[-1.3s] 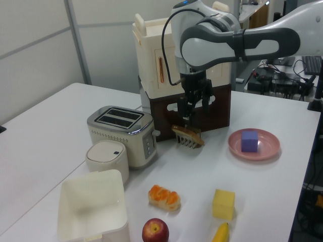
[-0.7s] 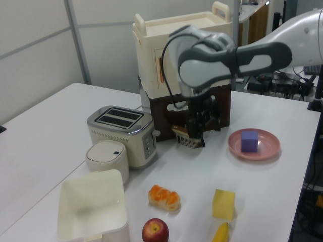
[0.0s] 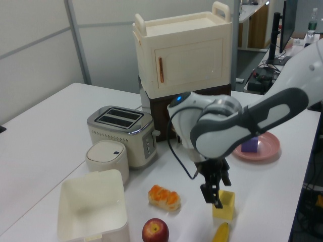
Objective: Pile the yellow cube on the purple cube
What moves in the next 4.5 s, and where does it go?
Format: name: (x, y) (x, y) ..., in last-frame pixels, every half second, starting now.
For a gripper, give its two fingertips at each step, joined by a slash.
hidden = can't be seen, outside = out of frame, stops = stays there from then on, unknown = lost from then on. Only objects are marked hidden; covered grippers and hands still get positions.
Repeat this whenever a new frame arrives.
yellow cube: (224, 204) (224, 204) (226, 182) (239, 117) (259, 114) (262, 122) (257, 128) stops
gripper: (228, 185)/(219, 205) (229, 195)/(222, 216) (228, 197)/(224, 211) (248, 111)/(243, 117) (266, 118)/(260, 124) (267, 124)/(260, 130) (259, 126)/(248, 135) (255, 110)/(242, 120) (225, 93)/(211, 104) (202, 106)/(184, 119)

